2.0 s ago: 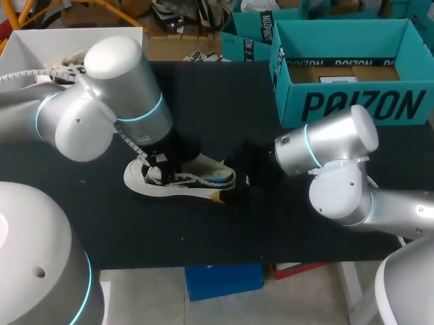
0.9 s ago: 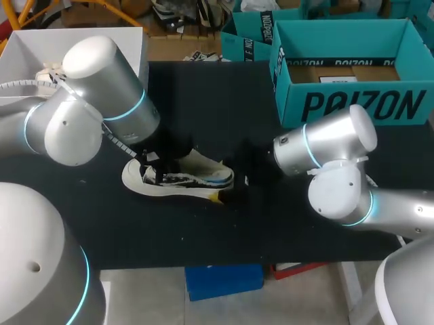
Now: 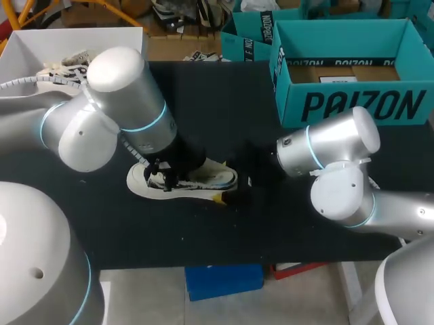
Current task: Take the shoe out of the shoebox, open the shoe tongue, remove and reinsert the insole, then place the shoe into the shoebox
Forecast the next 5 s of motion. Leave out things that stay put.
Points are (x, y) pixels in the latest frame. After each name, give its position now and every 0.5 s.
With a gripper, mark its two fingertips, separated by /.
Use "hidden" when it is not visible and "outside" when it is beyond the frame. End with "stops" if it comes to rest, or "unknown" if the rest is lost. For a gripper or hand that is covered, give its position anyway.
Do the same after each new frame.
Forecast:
blue and white insole: (188, 180) (188, 179) (189, 178) (192, 177) (194, 177) (196, 175) (198, 174) (198, 169) (194, 159) (204, 130) (211, 102)
robot's left gripper: (188, 188)/(188, 188) (187, 184)/(187, 184) (186, 179)/(186, 179) (200, 179)/(199, 186) (205, 173)/(203, 191) (215, 173)/(213, 189) (221, 170)/(219, 185) (215, 174)/(214, 176) (203, 168)/(203, 171) (215, 115)/(215, 118) (216, 80)/(216, 83)

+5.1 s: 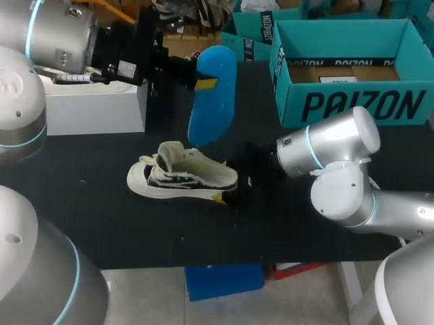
blue and white insole: (213, 97) (213, 95) (212, 88) (204, 95) stops
robot's left gripper: (216, 80)/(216, 82) (214, 74)/(214, 76) (209, 55)/(209, 55) (198, 63)/(197, 64) stops
robot's right gripper: (213, 198)/(216, 175) (213, 198)/(216, 175) (213, 198)/(216, 175) (213, 198)/(216, 175) (213, 198)/(216, 175) (225, 195)/(227, 170) (238, 187)/(239, 161) (237, 178)/(238, 151) (230, 174)/(231, 146) (223, 175)/(223, 148) (218, 176)/(218, 150)

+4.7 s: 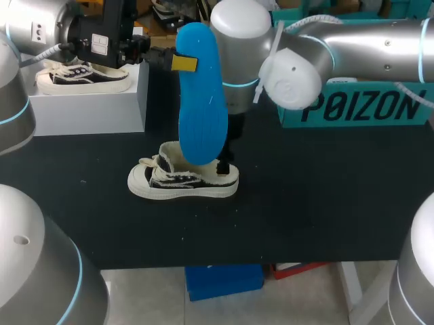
robot's right gripper: (220, 175)/(220, 148) (219, 176)/(219, 150) (220, 176)/(221, 149) (225, 176)/(228, 148) (227, 179)/(230, 150) (228, 179)/(231, 151) (228, 185)/(232, 157) (230, 189)/(234, 163) (230, 190)/(233, 164) (238, 184)/(240, 158) (236, 170)/(239, 146)

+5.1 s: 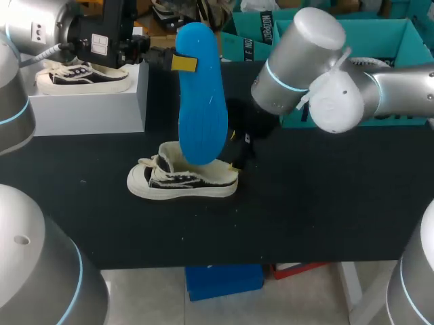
black and cream canvas sneaker: (182, 176) (182, 176) (182, 176) (182, 176) (183, 173) (187, 155) (213, 132) (223, 126) (223, 132) (219, 141) (214, 151)
robot's right gripper: (232, 169)/(235, 144) (213, 169)/(215, 143) (199, 171)/(203, 147) (192, 171)/(196, 153) (195, 163)/(196, 162) (197, 153)/(197, 152) (230, 122)/(230, 121) (240, 119)/(240, 118) (239, 130)/(239, 130) (233, 140)/(233, 140) (227, 148)/(228, 148)

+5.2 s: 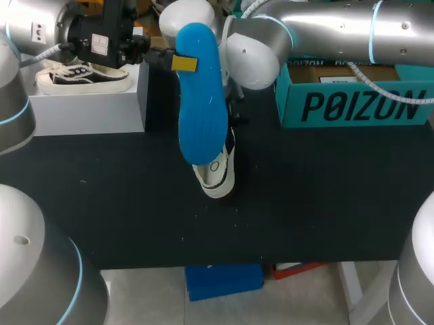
blue and white insole: (202, 95) (202, 95) (202, 95) (202, 95) (202, 96) (201, 99) (200, 102) (198, 101) (194, 109) (187, 141) (184, 165)
robot's left gripper: (197, 63)/(196, 64) (197, 63)/(196, 64) (197, 63)/(196, 64) (197, 63)/(196, 64) (197, 63)/(196, 64) (200, 63)/(199, 65) (198, 88)/(197, 91) (191, 98)/(191, 102) (192, 101)/(192, 105) (181, 154)/(181, 157) (173, 192)/(173, 194)
robot's right gripper: (227, 152)/(227, 152) (224, 156)/(231, 155) (218, 150)/(249, 152) (227, 123)/(260, 131) (236, 114)/(268, 126) (236, 111)/(266, 125) (239, 96)/(263, 118) (244, 87)/(259, 116) (247, 88)/(257, 117) (246, 91)/(255, 120) (244, 88)/(252, 116)

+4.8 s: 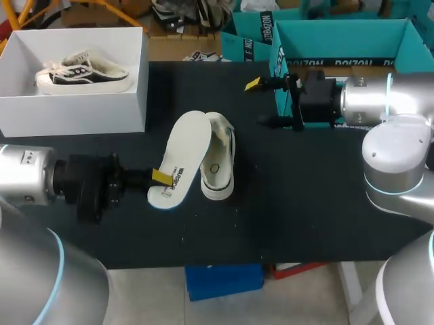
blue and white insole: (182, 159) (189, 167) (194, 151) stops
robot's left gripper: (171, 182)/(171, 184) (179, 195)/(180, 197) (183, 175)/(183, 177) (186, 175)/(186, 177) (189, 171)/(189, 173) (189, 172)/(189, 174) (189, 172)/(189, 174) (189, 172)/(189, 174) (189, 172)/(189, 174) (178, 160)/(172, 183) (156, 140)/(135, 166)
robot's right gripper: (246, 90)/(255, 118) (242, 91)/(248, 118) (242, 103)/(246, 128) (242, 108)/(245, 132) (232, 117)/(235, 140) (217, 127)/(224, 148) (206, 125)/(213, 148) (196, 129)/(202, 149) (197, 139)/(198, 141) stops

